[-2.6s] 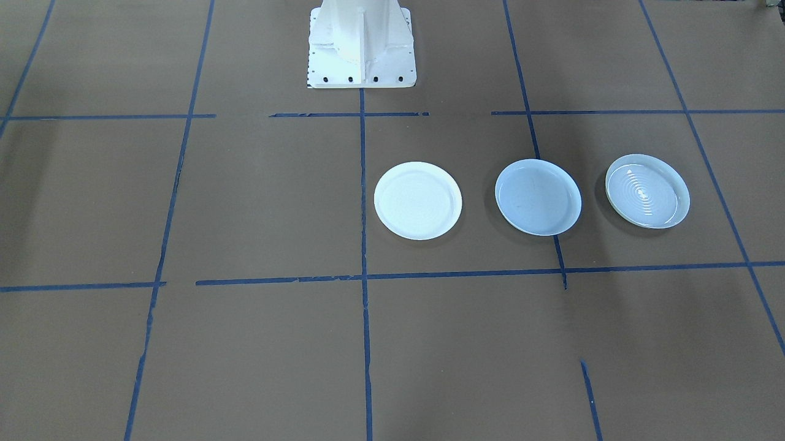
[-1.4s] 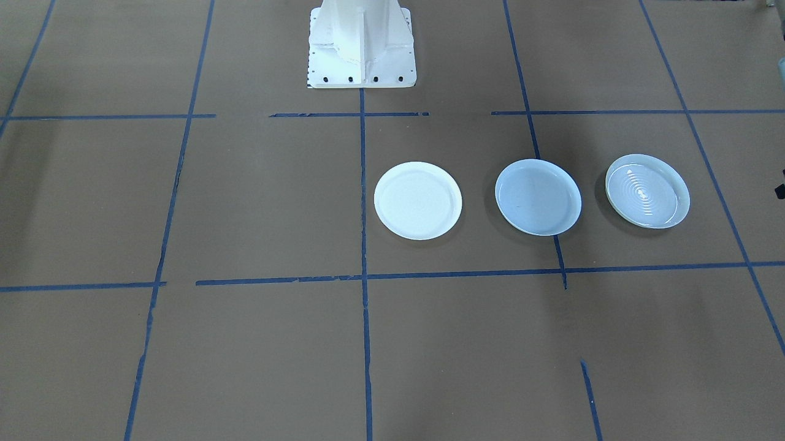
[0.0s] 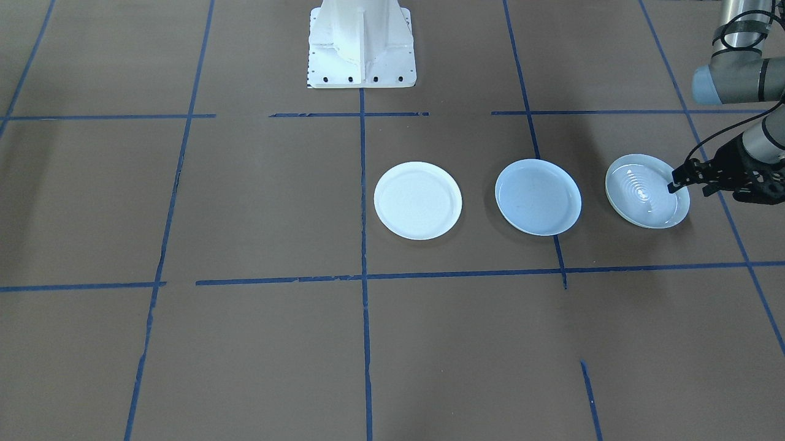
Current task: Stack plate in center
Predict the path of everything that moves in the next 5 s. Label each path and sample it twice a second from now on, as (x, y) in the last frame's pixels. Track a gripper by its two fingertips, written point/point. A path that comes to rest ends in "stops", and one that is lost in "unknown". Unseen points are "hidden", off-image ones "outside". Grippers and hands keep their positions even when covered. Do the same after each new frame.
light blue plate: (648, 191) (648, 191) (648, 191) (649, 188) (650, 186) (629, 186) (597, 187) (569, 189) (556, 192) (543, 195) (536, 196)
black gripper: (670, 189)/(704, 192) (673, 191)/(691, 195) (676, 193)/(680, 197) (682, 189)/(686, 192) (687, 184)/(691, 188) (668, 182)/(672, 185) (634, 181)/(639, 184) (604, 179)/(611, 181) (587, 171)/(604, 176) (569, 163)/(597, 171) (539, 161)/(569, 168)

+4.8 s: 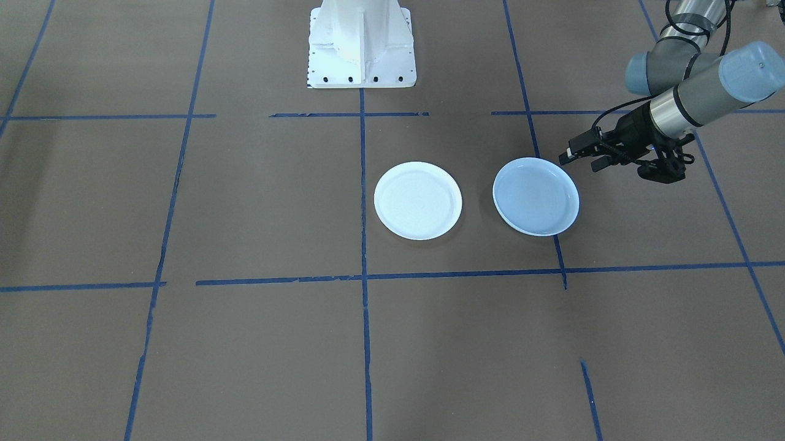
white plate: (418, 200) (418, 200) (418, 200) (418, 199) (416, 199) (415, 198) (425, 196) (464, 193) (502, 190) (532, 188) (540, 191)
black gripper: (561, 159)/(594, 168) (516, 163)/(542, 168) (472, 166)/(490, 169) (441, 171)/(453, 171) (445, 178)/(454, 180) (448, 186)/(454, 189) (462, 190)/(467, 194) (502, 188)/(507, 192) (542, 186)/(547, 189) (573, 184)/(578, 187) (583, 183)/(588, 186)

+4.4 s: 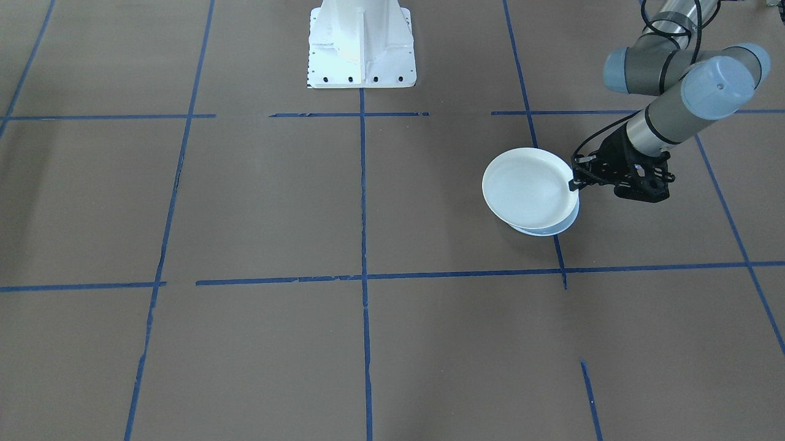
black gripper: (570, 185)/(575, 187) (580, 183)/(585, 187) (583, 183)/(607, 188) outside outside outside outside outside outside outside outside

